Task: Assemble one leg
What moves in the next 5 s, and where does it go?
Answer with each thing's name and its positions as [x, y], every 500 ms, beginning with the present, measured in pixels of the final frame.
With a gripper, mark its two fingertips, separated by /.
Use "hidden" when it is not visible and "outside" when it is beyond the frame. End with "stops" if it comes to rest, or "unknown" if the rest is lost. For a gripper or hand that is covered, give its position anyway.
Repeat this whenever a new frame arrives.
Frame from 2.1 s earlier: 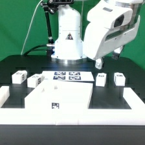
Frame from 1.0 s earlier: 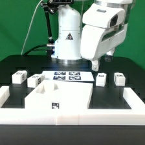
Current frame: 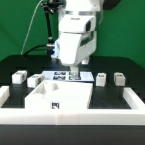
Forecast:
white square tabletop: [61, 95] [60, 95] [60, 95] [59, 96] [57, 97] [56, 97] [60, 98] [64, 99] [81, 99] [99, 99] [103, 100]
gripper: [75, 79]/[81, 73] [74, 85]/[79, 78] [72, 92]/[77, 84] [70, 94]/[75, 87] [72, 91]/[73, 90] [72, 91]/[73, 90] [75, 91]/[75, 90] [76, 91]/[77, 90] [89, 91]/[89, 90] [104, 92]/[104, 91] [105, 92]/[105, 91]

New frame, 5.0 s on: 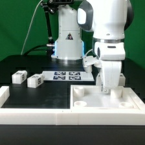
gripper: [105, 92]/[105, 91] [106, 96]/[103, 88] [107, 95]/[104, 86] [110, 78]/[108, 72] [107, 78]/[110, 73] [102, 77]/[117, 73] [103, 76]/[122, 74] [112, 74]/[131, 72] [109, 72]/[128, 71] [112, 69]/[129, 68] [111, 75]/[128, 74]

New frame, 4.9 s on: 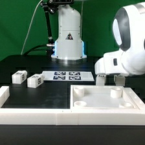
white table leg with markers: [120, 79] [120, 79] [119, 79] [119, 72] [119, 65] [119, 63] [120, 64] [121, 64] [119, 68] [118, 72] [119, 74]
gripper: [111, 74]/[128, 74] [111, 79]/[128, 78] [115, 80]/[124, 79] [116, 80]/[124, 79] [115, 66]/[123, 65] [117, 66]/[125, 65] [116, 63]/[125, 62] [118, 64]/[126, 63] [117, 63]/[127, 62] [114, 67]/[124, 66] [114, 69]/[123, 68]

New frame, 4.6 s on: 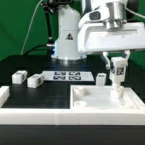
white table leg with markers: [118, 72] [120, 74] [124, 79] [127, 83] [128, 86] [129, 85] [130, 83] [130, 86] [129, 90] [129, 92] [129, 92]
gripper: [113, 68]/[123, 67] [114, 69]/[123, 68] [121, 76]/[130, 75] [121, 78]/[131, 77] [122, 81]/[132, 80] [124, 79]/[134, 78] [125, 77]/[135, 76] [123, 81]/[134, 80] [122, 86]/[133, 85] [122, 88]/[134, 87] [116, 89]/[139, 86]

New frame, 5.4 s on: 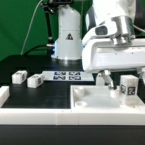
gripper: [116, 89]/[139, 86] [117, 85]/[140, 82] [121, 86]/[144, 81] [120, 87]/[143, 81] [121, 88]/[140, 83] [125, 87]/[136, 84] [122, 86]/[134, 87] [122, 85]/[131, 88] [122, 84]/[128, 88] [118, 83]/[139, 89] [116, 85]/[143, 88]

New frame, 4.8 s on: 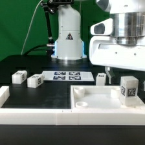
gripper: [116, 84]/[142, 88] [116, 87]/[144, 86] [122, 87]/[136, 86] [123, 86]/[135, 87] [124, 85]/[133, 89] [127, 85]/[131, 89] [120, 84]/[138, 91] [117, 86]/[143, 89] [116, 87]/[143, 87] [123, 87]/[135, 87] [124, 86]/[133, 89]

